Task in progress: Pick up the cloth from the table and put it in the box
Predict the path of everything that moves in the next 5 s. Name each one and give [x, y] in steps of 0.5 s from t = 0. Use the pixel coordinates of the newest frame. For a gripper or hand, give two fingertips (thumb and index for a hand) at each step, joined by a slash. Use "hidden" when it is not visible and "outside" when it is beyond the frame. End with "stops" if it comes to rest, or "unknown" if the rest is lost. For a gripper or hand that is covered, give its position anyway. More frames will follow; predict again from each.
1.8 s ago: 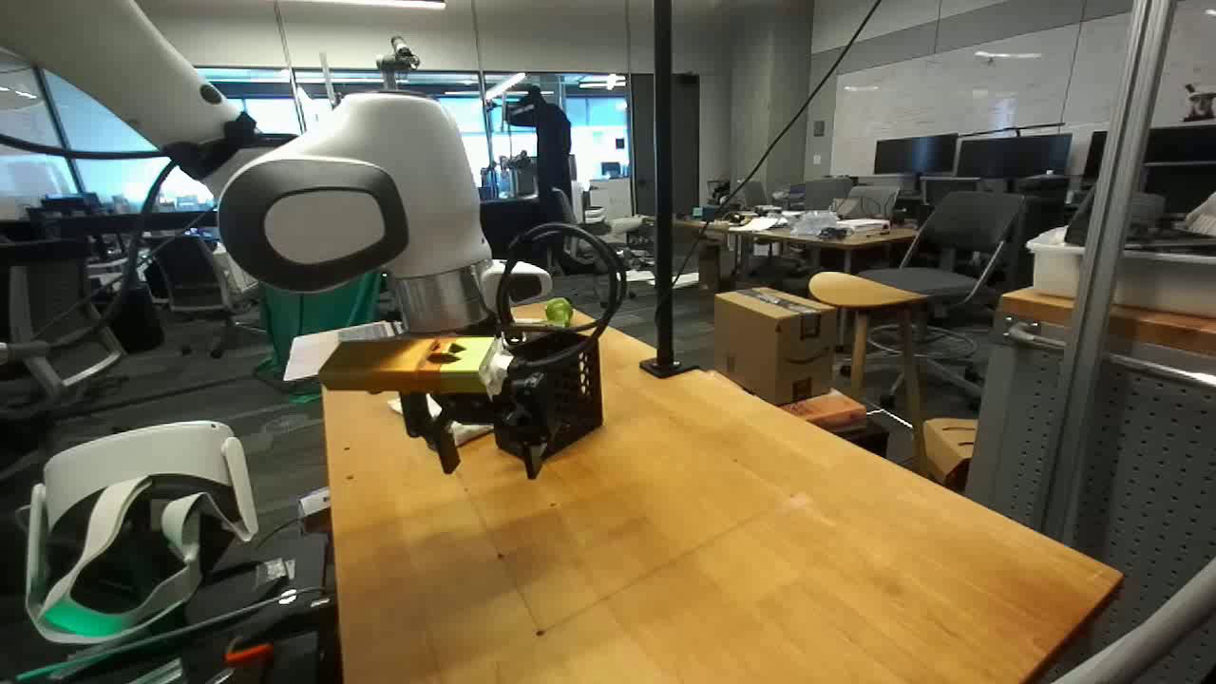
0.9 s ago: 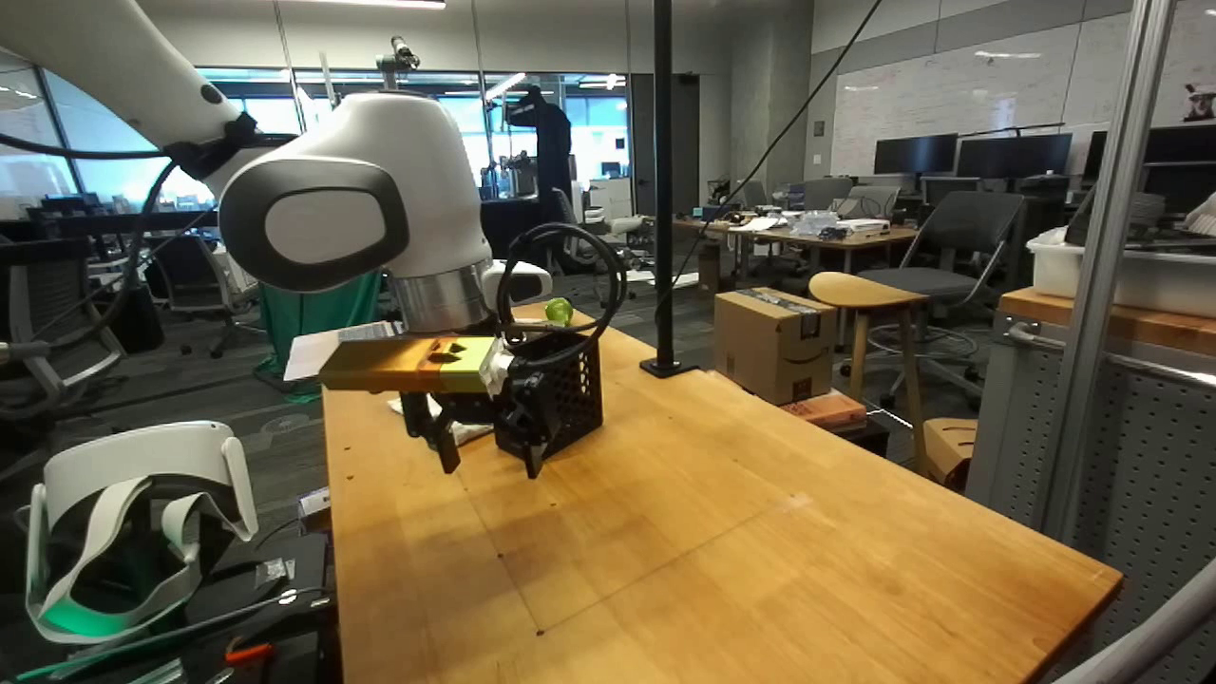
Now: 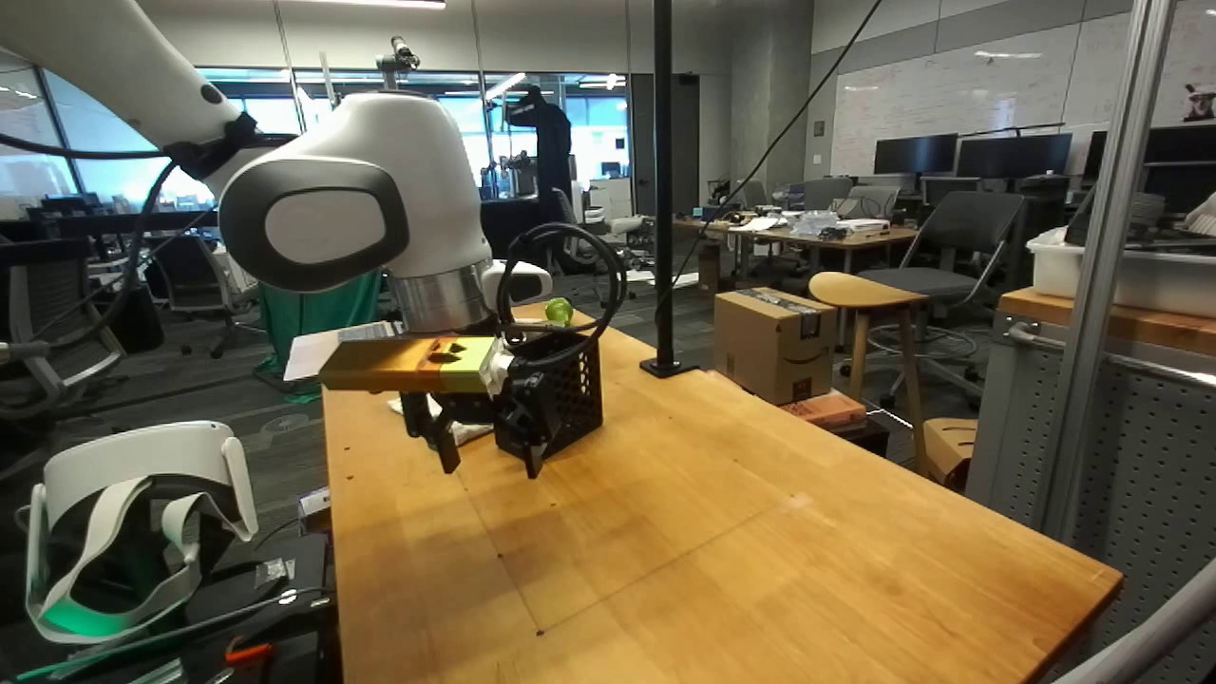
human hand: outside outside outside outside [89, 359]/[127, 346] [115, 364]/[148, 349] [127, 373]/[158, 367] [113, 389]/[144, 388] [97, 408]/[126, 404] [89, 417]/[119, 407] [80, 394]/[106, 382]
gripper: [533, 473]/[455, 470] [533, 473]/[455, 470] [533, 473]/[456, 470] [577, 408]/[498, 426] [596, 298]/[525, 332] [552, 278]/[492, 304] [548, 302]/[491, 321] [534, 337]/[480, 350] [519, 387]/[465, 398] [512, 405]/[465, 418] [508, 417]/[491, 424]

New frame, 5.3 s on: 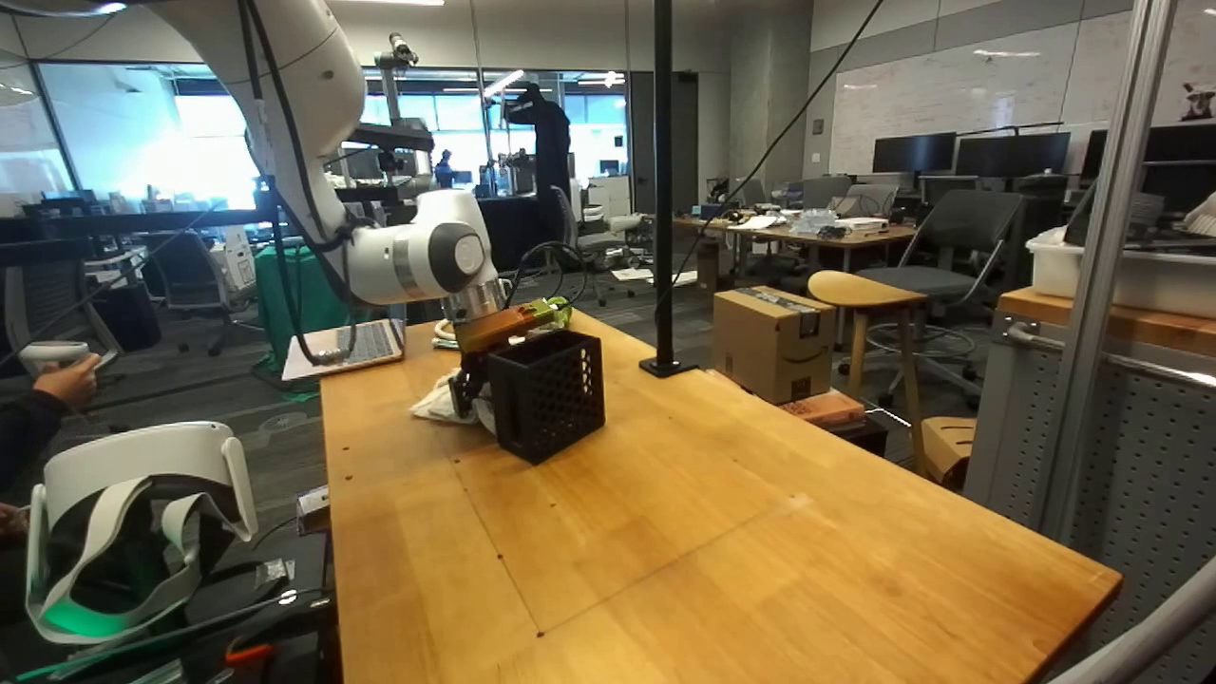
white cloth: [467, 397] [496, 363] [524, 334] [553, 306] [572, 296] [561, 323] [557, 324] [560, 322] stops
human hand: [76, 367]/[99, 353] [35, 320]/[63, 312] [38, 338]/[66, 331] [43, 360]/[72, 354] [46, 372]/[74, 365] [49, 361]/[78, 354] [88, 359]/[118, 354] [123, 369]/[153, 366] [130, 390]/[161, 390] [137, 412]/[168, 414] [130, 414]/[163, 418]
gripper: [507, 416]/[501, 419] [515, 361]/[514, 361] [533, 268]/[532, 268] [572, 217]/[570, 219] [594, 287]/[592, 289] [565, 319]/[564, 321] [552, 331]/[551, 333] [566, 332]/[564, 334] [559, 330]/[556, 331] [552, 342]/[550, 343] [564, 354]/[562, 354]

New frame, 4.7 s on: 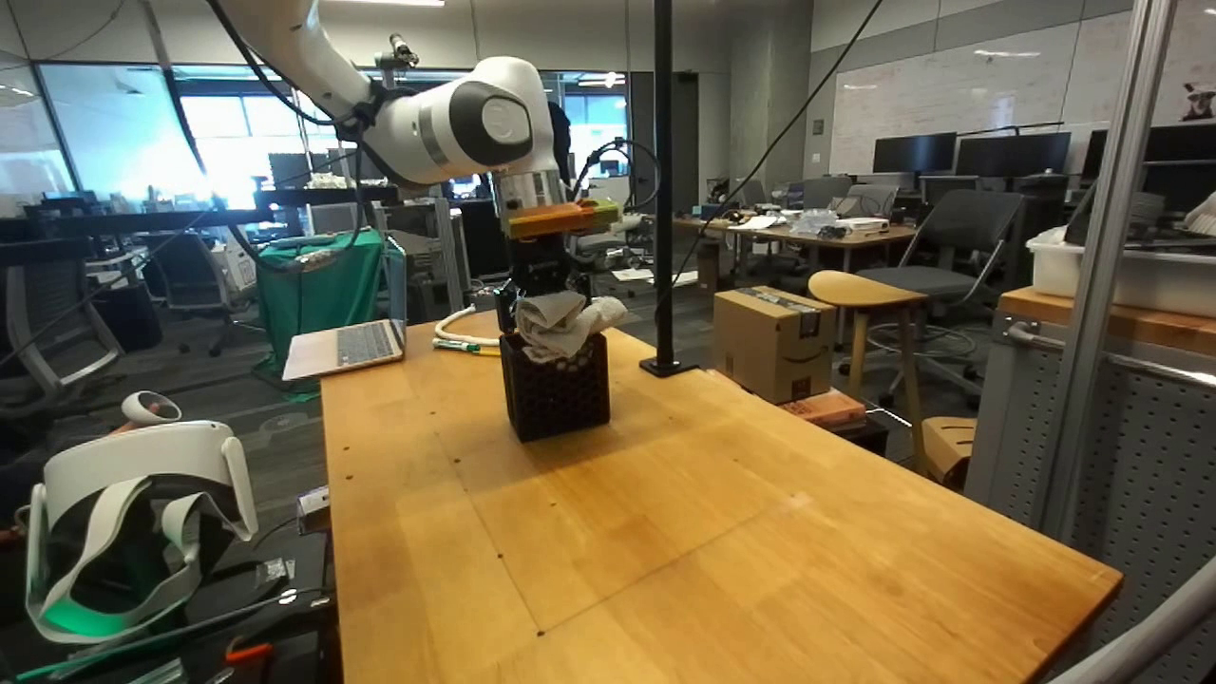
white cloth: [564, 325] [569, 330] [551, 327] [537, 325] stops
black perforated box: [555, 382] [558, 383] [545, 383] [536, 384] [536, 386] [530, 386] stops
human hand: [141, 422]/[171, 426] [122, 408]/[155, 411] [116, 404]/[149, 412] [111, 394]/[145, 403] [95, 372]/[133, 373] [74, 347]/[112, 344] [66, 327]/[105, 322] [75, 319]/[115, 316] [90, 328]/[130, 325] [105, 355]/[143, 352] [111, 374]/[149, 372]
gripper: [556, 348]/[554, 348] [566, 359]/[564, 359] [547, 354]/[545, 354] [535, 360]/[531, 361] [547, 361]/[513, 367] [551, 339]/[491, 354] [538, 317]/[479, 336] [537, 276]/[479, 300] [541, 261]/[509, 277] [542, 277]/[541, 278] [546, 313]/[543, 315]

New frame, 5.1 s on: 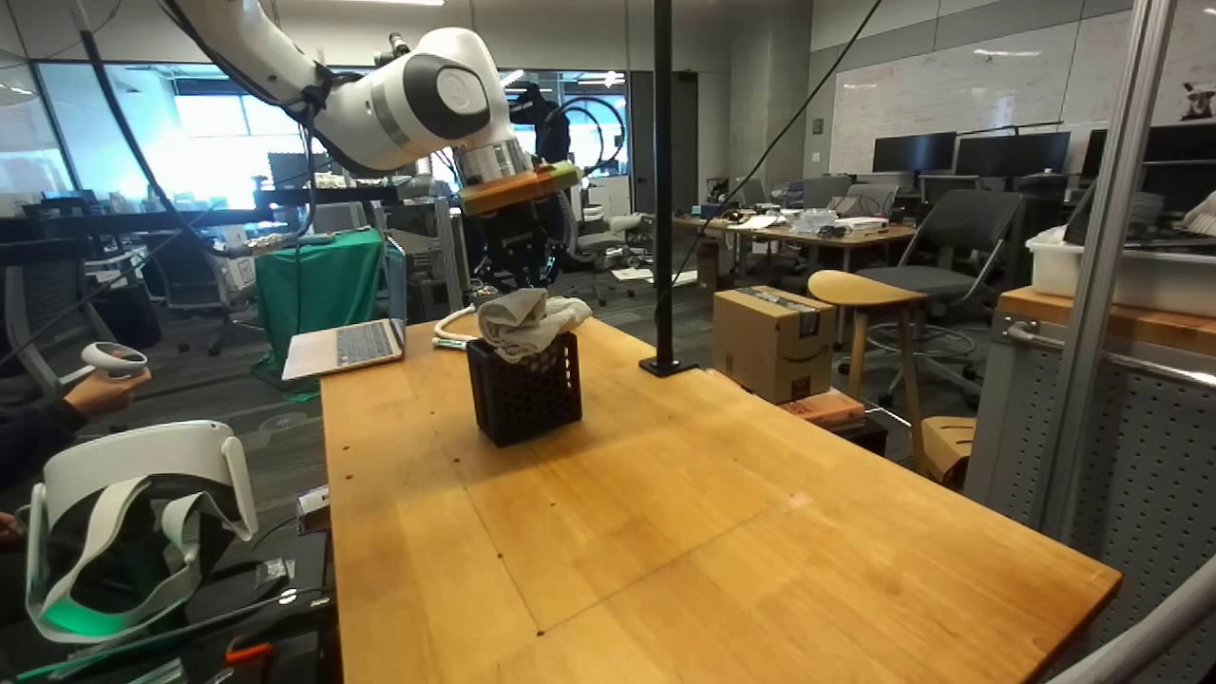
white cloth: [528, 323] [528, 326] [530, 328] [544, 337] [533, 332] [514, 326] [501, 325] [500, 327] [517, 335] [536, 342] [534, 337]
black perforated box: [524, 386] [524, 386] [526, 386] [532, 387] [525, 386] [509, 386] [498, 387] [498, 389] [508, 389] [521, 387] [520, 385]
human hand: [112, 376]/[150, 374] [115, 397]/[152, 400] outside outside [68, 376]/[106, 371] [64, 354]/[102, 350] [64, 380]/[102, 380] [66, 419]/[101, 419] [65, 439]/[99, 438] [60, 410]/[98, 405] [45, 383]/[83, 377]
gripper: [544, 319]/[541, 320] [537, 342]/[534, 342] [542, 350]/[539, 350] [557, 362]/[553, 362] [550, 355]/[547, 356] [525, 347]/[522, 348] [515, 343]/[512, 344] [516, 350]/[513, 352] [533, 356]/[530, 358] [553, 364]/[550, 365] [553, 356]/[551, 358]

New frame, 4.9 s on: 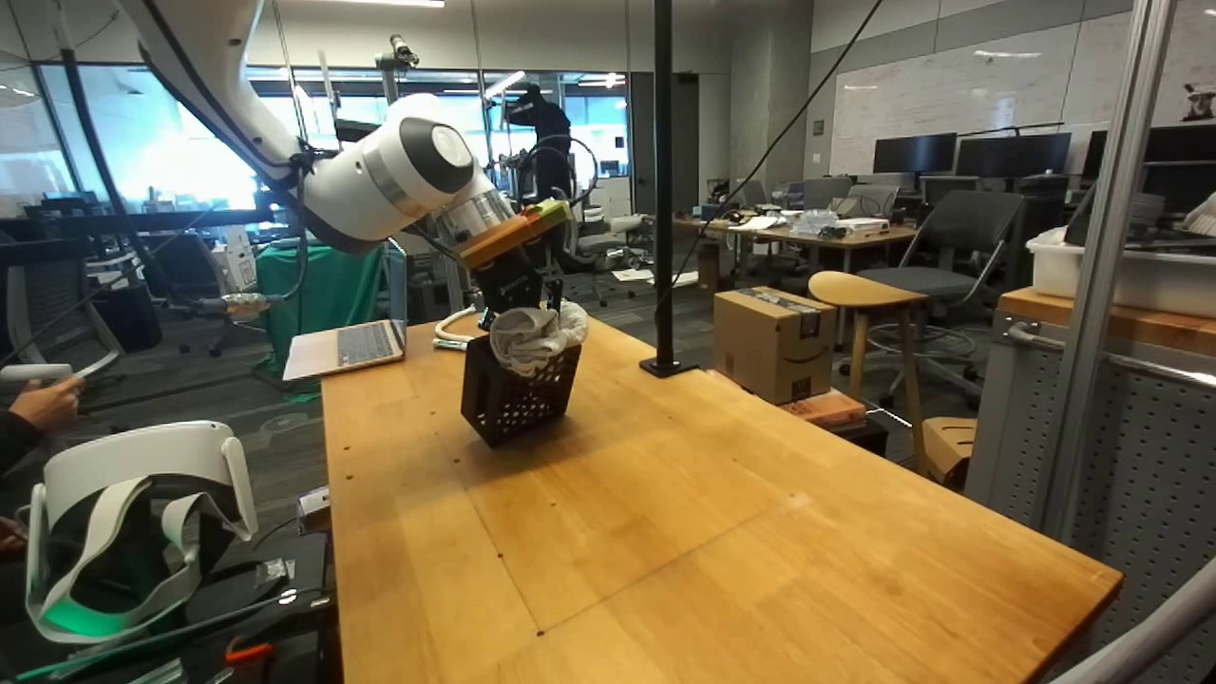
white cloth: [536, 338] [525, 329] [515, 327] [506, 325] [496, 323] [488, 323] [493, 329] [504, 343] [513, 351] stops
black perforated box: [521, 386] [517, 384] [510, 384] [502, 385] [494, 386] [489, 389] [492, 393] [506, 404] [518, 411] stops
human hand: [46, 386]/[84, 380] [42, 366]/[76, 360] [35, 347]/[68, 342] [27, 328]/[60, 323] [19, 310]/[51, 304] [28, 341]/[64, 336] [43, 387]/[82, 384] [49, 426]/[89, 424] [34, 381]/[71, 376] [14, 331]/[45, 325] [15, 348]/[46, 342]
gripper: [554, 357]/[551, 359] [547, 347]/[545, 349] [535, 344]/[533, 346] [522, 343]/[520, 345] [511, 325]/[509, 327] [490, 332]/[488, 334] [490, 343]/[487, 345] [511, 372]/[508, 374] [523, 383]/[520, 385] [522, 345]/[520, 347] [523, 300]/[521, 302]

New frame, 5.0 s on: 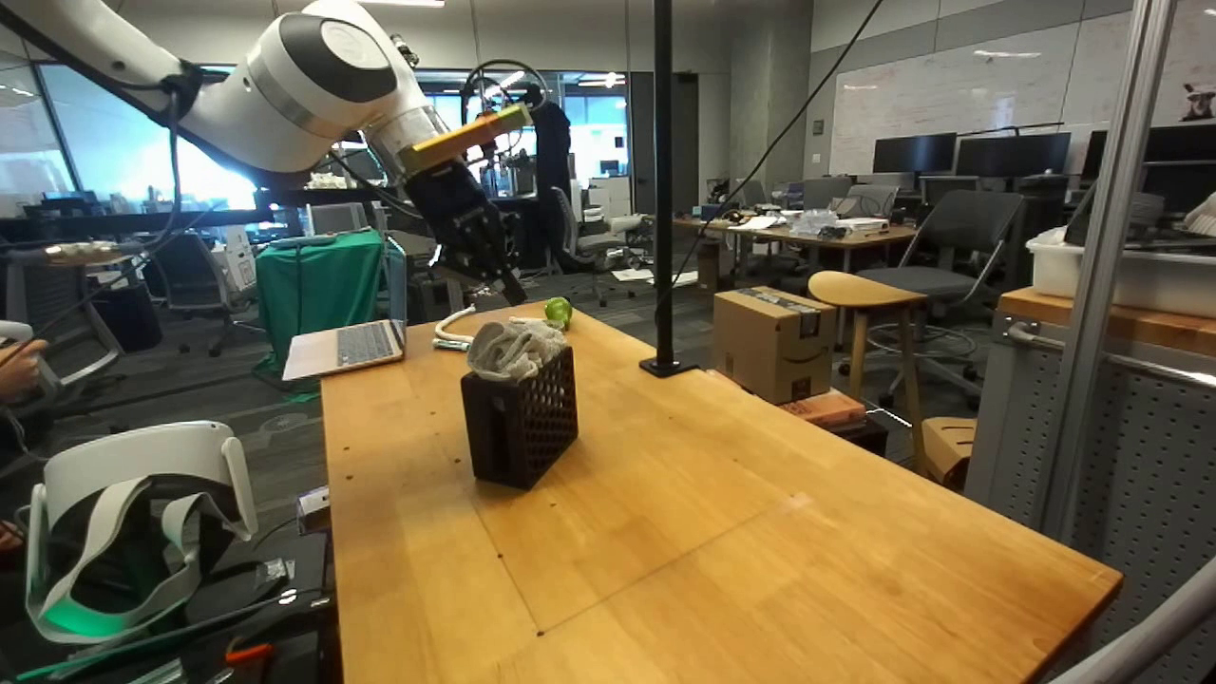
white cloth: [515, 352] [515, 352] [515, 352] [513, 354] [532, 362] [549, 376] [560, 390] [564, 399] [562, 397] [525, 397] [498, 397]
black perforated box: [521, 412] [521, 412] [521, 412] [521, 412] [541, 420] [557, 426] [564, 429] [566, 429] [564, 429] [530, 434] [505, 437]
human hand: [15, 348]/[46, 342] [22, 367]/[56, 362] [35, 361]/[72, 354] [53, 380]/[95, 374] [68, 410]/[112, 405] outside outside outside [19, 422]/[55, 412] [17, 399]/[50, 389] [21, 389]/[55, 381]
gripper: [523, 300]/[521, 302] [530, 312]/[527, 314] [526, 332]/[523, 334] [502, 350]/[500, 352] [529, 363]/[526, 365] [550, 384]/[546, 385] [556, 398]/[552, 399] [557, 413]/[554, 414] [552, 412]/[549, 413] [509, 410]/[506, 411] [496, 382]/[493, 383]

